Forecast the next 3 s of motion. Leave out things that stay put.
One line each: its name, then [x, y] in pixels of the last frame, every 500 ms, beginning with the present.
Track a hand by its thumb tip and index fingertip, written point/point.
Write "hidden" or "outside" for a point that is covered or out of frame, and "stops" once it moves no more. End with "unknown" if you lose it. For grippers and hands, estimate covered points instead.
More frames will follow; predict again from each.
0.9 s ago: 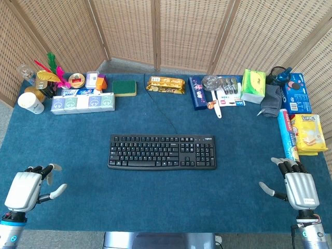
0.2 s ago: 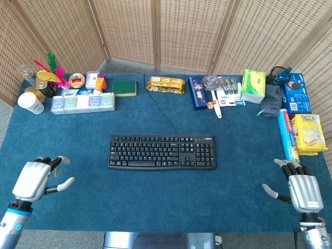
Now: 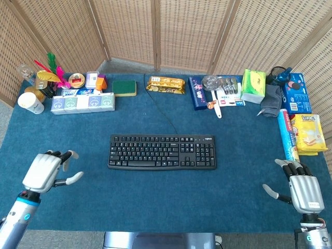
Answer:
left robot hand: [82, 173]/[78, 158] [121, 155]/[113, 144] [148, 147]/[135, 139] [153, 147]/[140, 140] [152, 145]/[139, 139] [143, 146]/[132, 137] [99, 165]/[90, 154]
right robot hand: [263, 185]/[275, 160] [269, 187]/[282, 163] [270, 185]/[284, 163] [274, 186]/[288, 164] [275, 186]/[289, 165] [273, 184]/[287, 163] [261, 181]/[273, 158]

